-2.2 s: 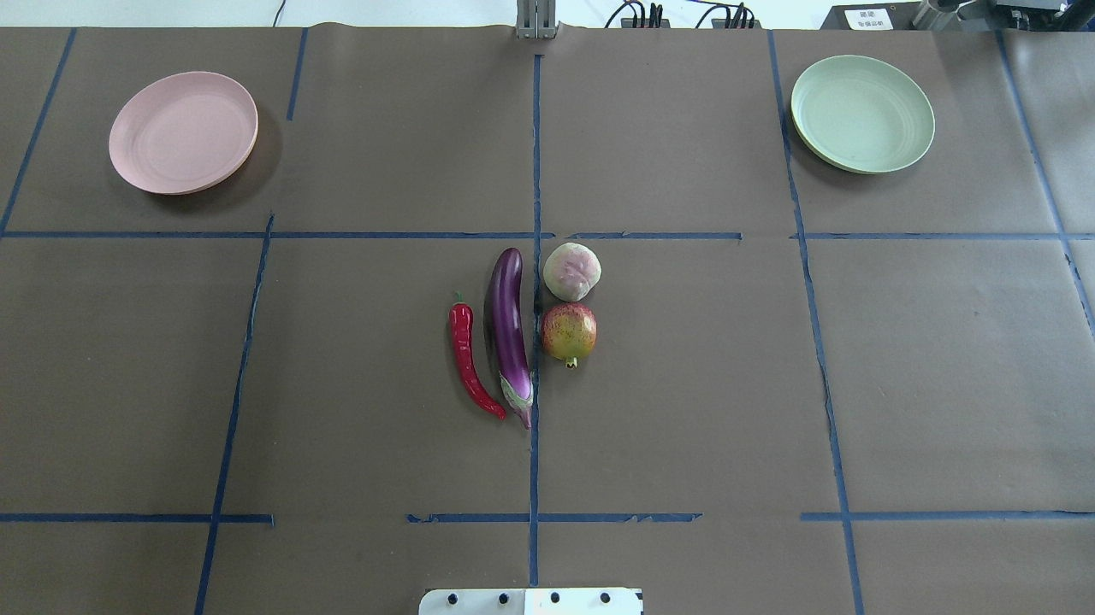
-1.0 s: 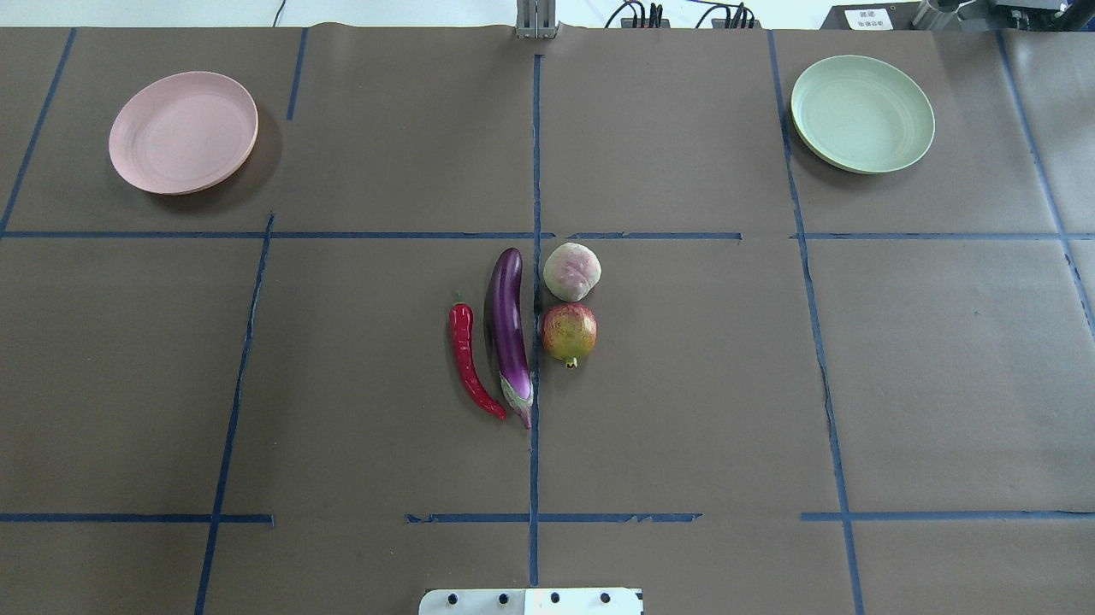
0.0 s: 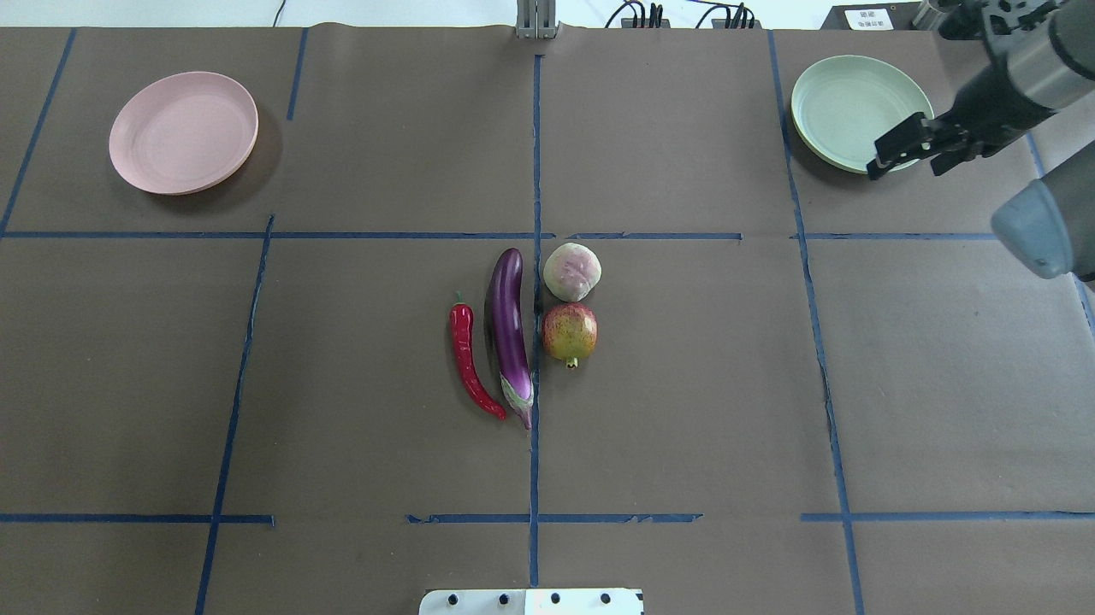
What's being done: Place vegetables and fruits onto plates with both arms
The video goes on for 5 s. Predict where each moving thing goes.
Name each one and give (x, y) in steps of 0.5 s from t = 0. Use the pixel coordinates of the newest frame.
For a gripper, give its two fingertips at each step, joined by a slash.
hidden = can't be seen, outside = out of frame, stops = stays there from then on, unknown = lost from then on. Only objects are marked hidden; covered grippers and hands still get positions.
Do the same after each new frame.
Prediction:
red-green pomegranate: (570, 333) (570, 333) (570, 333) (570, 333) (570, 333) (570, 333) (569, 332) (597, 302) (670, 232) (743, 162) (824, 122)
robot's right gripper: (866, 176)/(925, 171) (692, 212)/(757, 213) (574, 279)/(642, 283) (532, 321)/(600, 320) (537, 334)/(602, 330) (533, 336)/(597, 331) (538, 337)/(598, 331) (545, 319)/(600, 314) (610, 244)/(669, 237) (732, 134)/(784, 121) (841, 117)/(886, 102)

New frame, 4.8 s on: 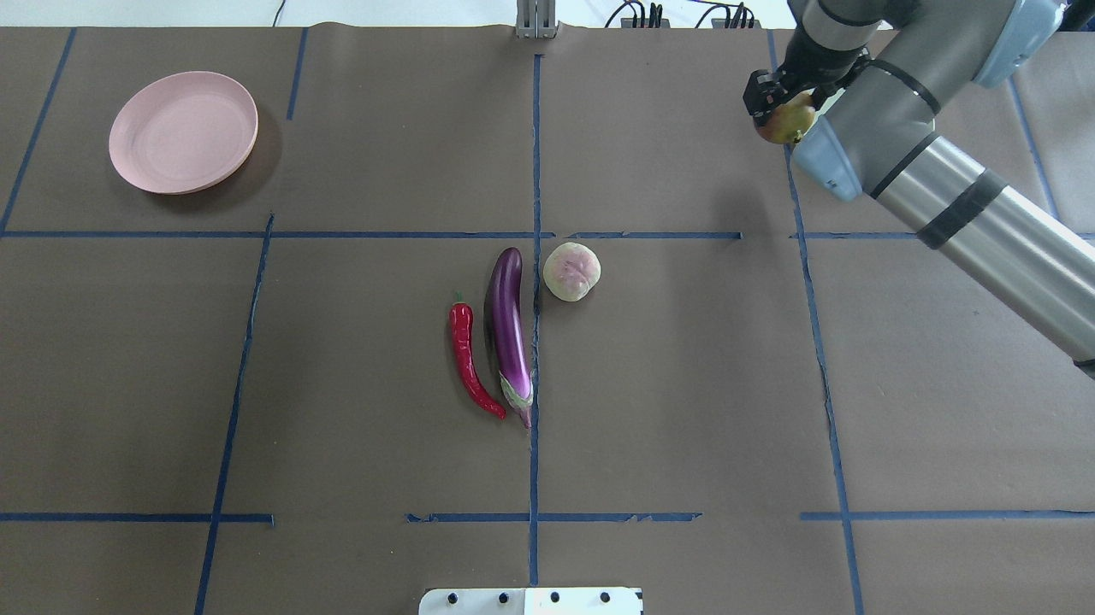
red-green pomegranate: (789, 118) (885, 130) (886, 142) hidden hidden hidden (888, 142) stops
pale pink peach: (571, 272) (571, 272) (571, 272) (571, 272) (571, 272) (571, 272) (571, 272) (572, 271) (575, 259) (651, 162) (807, 99)
robot's right gripper: (806, 114)/(852, 99) (871, 133)/(915, 118) (849, 118)/(904, 102) (731, 95)/(790, 87) (555, 160)/(619, 155) (510, 246)/(572, 232) (531, 271)/(589, 251) (543, 286)/(599, 264) (550, 267)/(598, 250) (657, 142)/(704, 125) (802, 94)/(845, 76)

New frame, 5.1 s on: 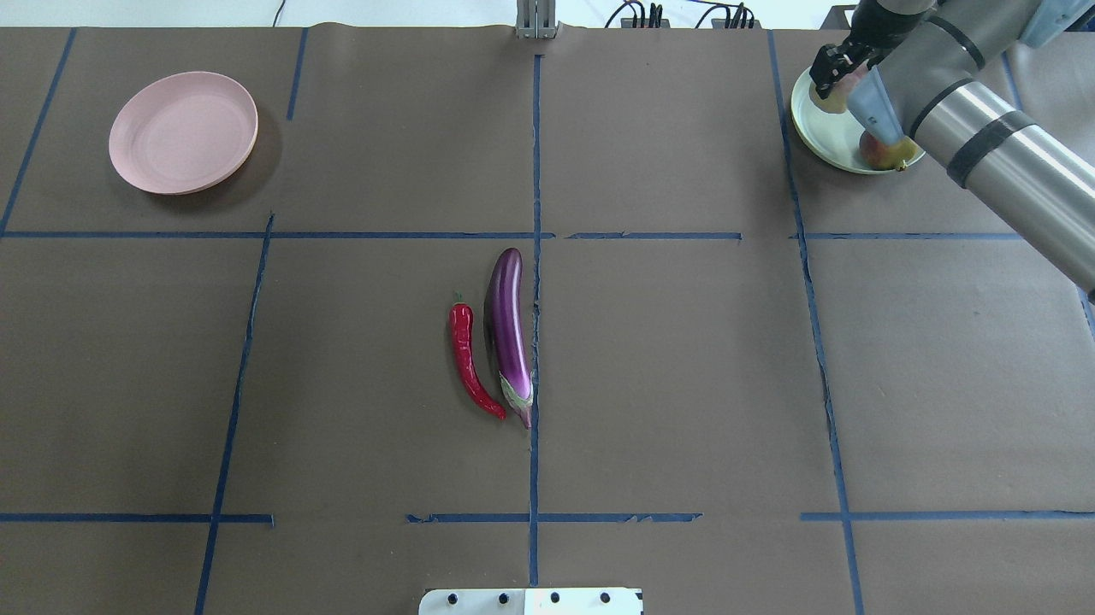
pale pink peach: (837, 89) (834, 99) (831, 109) stops
purple eggplant: (510, 335) (510, 335) (510, 335) (510, 335) (510, 335) (510, 335) (510, 335) (510, 335) (510, 335) (512, 334) (506, 311)
robot's left gripper: outside outside outside outside outside/(1, 176) (118, 185)/(187, 185) (279, 253)/(350, 247) (420, 306)/(488, 294) (477, 347)/(541, 335) (489, 362)/(547, 351) (513, 351)/(537, 346)
robot's right gripper: (819, 96)/(861, 78) (853, 114)/(896, 97) (852, 72)/(908, 55) (933, 46)/(994, 34) (1069, 125)/outside outside outside stops

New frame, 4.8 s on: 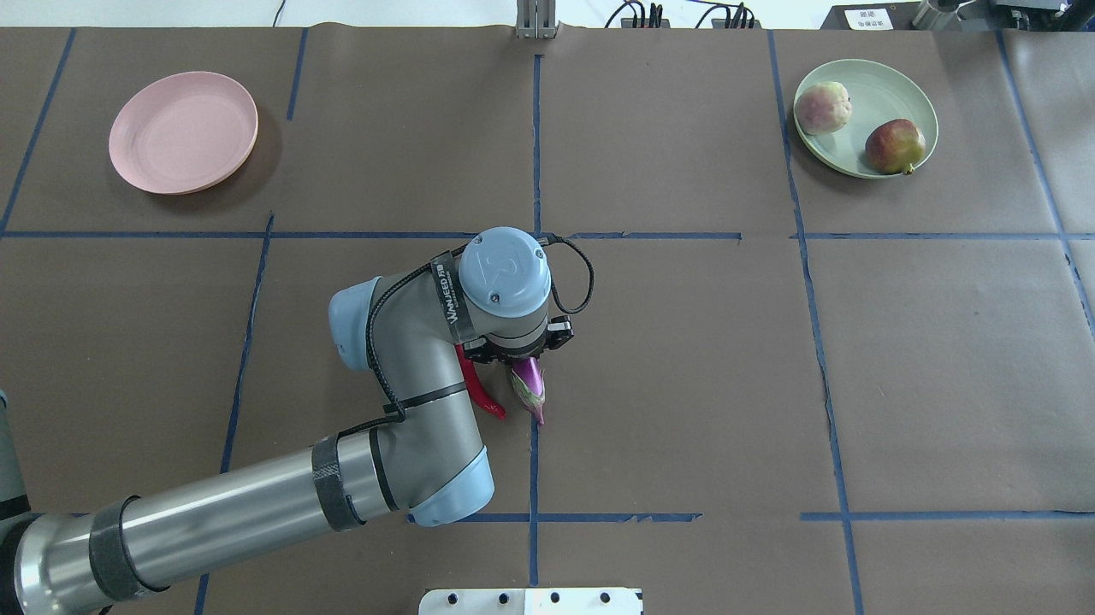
purple eggplant: (518, 333) (486, 273) (349, 177) (253, 130) (212, 129) (183, 128) stops
robot's left gripper: (506, 360)/(542, 353) (490, 306)/(514, 300) (342, 197)/(366, 191) (235, 151)/(256, 150) (180, 154)/(200, 154) (176, 144)/(217, 143) (203, 139)/(265, 131) (338, 268)/(403, 255) (421, 362)/(485, 349) (438, 372)/(494, 361) (455, 370)/(483, 364)

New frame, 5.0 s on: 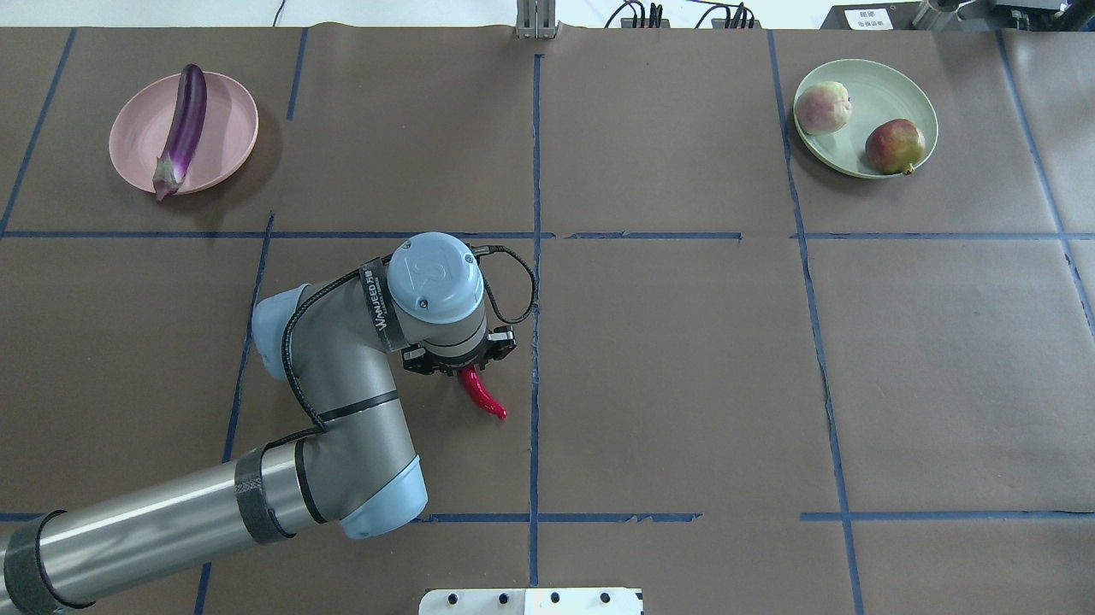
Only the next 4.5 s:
red chili pepper: (472, 360) (443, 294) (356, 224) (262, 153) (211, 120) stops
robot's left gripper: (453, 371)/(485, 364) (438, 308)/(452, 304) (293, 163)/(307, 160) (207, 115)/(221, 113) (181, 113)/(226, 110) (104, 110)/(166, 106) outside/(0, 170) outside outside outside

